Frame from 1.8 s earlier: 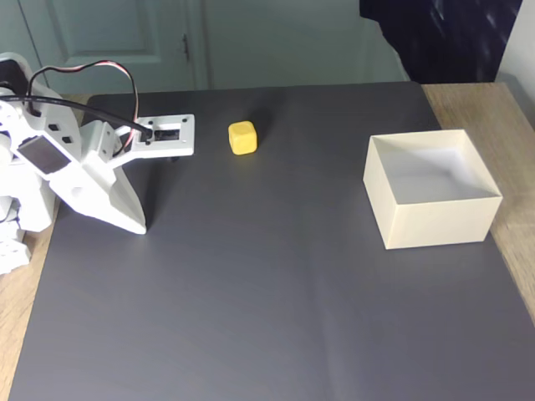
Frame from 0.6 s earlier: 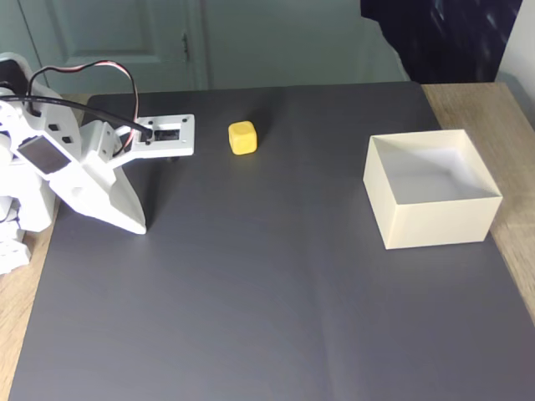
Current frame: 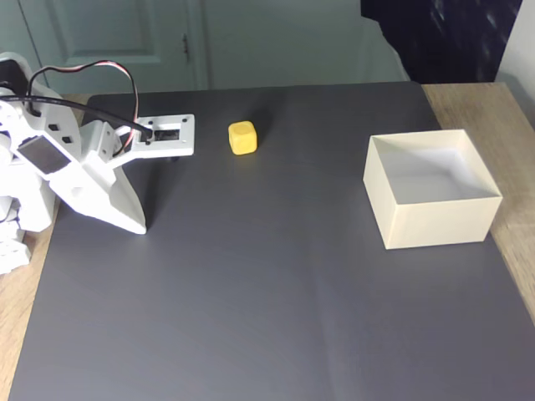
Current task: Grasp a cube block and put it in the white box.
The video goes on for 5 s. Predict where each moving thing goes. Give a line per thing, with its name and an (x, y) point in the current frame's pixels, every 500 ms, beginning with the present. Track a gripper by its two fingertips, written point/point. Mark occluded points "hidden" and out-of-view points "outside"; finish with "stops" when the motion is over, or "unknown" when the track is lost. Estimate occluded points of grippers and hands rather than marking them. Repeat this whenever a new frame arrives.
yellow cube: (242, 138) (242, 138) (242, 138) (242, 138) (242, 138) (242, 138) (242, 138) (243, 138) (244, 138) (245, 139) (256, 107)
gripper: (151, 228)/(151, 228) (151, 228)/(151, 228) (151, 227)/(152, 227) (153, 231)/(159, 224) (181, 179)/(185, 169) (228, 133)/(237, 112) (264, 138)/(286, 95) (265, 152)/(285, 113) (263, 160)/(280, 126) (258, 159)/(267, 141) (259, 156)/(265, 143)

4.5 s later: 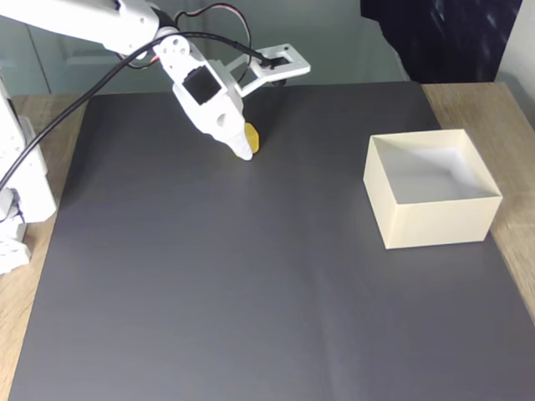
yellow cube: (245, 139) (256, 107) (267, 76) (278, 44) (353, 15) (423, 56) (436, 108) (437, 159) (433, 192) (431, 204) (431, 204)
gripper: (258, 159)/(267, 141) (259, 156)/(265, 143) (261, 148)/(267, 135) (302, 52)/(305, 35) outside (453, 73)/(460, 52) (465, 134)/(473, 114) (474, 149)/(489, 117) (473, 155)/(495, 109) (422, 107)/(422, 106) (317, 84)/(317, 83)

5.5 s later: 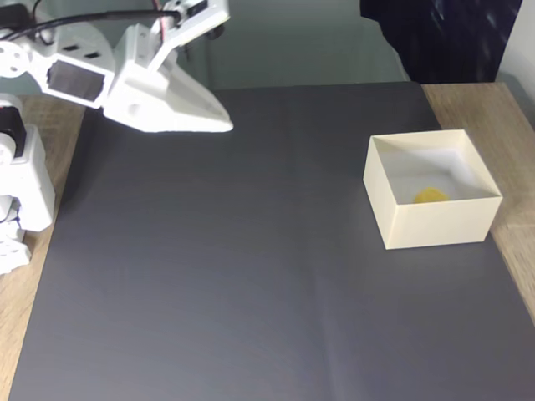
gripper: (237, 120)/(237, 120) (213, 142)/(214, 142) (185, 185)/(185, 185) (158, 217)/(158, 217) (150, 225)/(150, 224) (149, 230)/(150, 229) stops

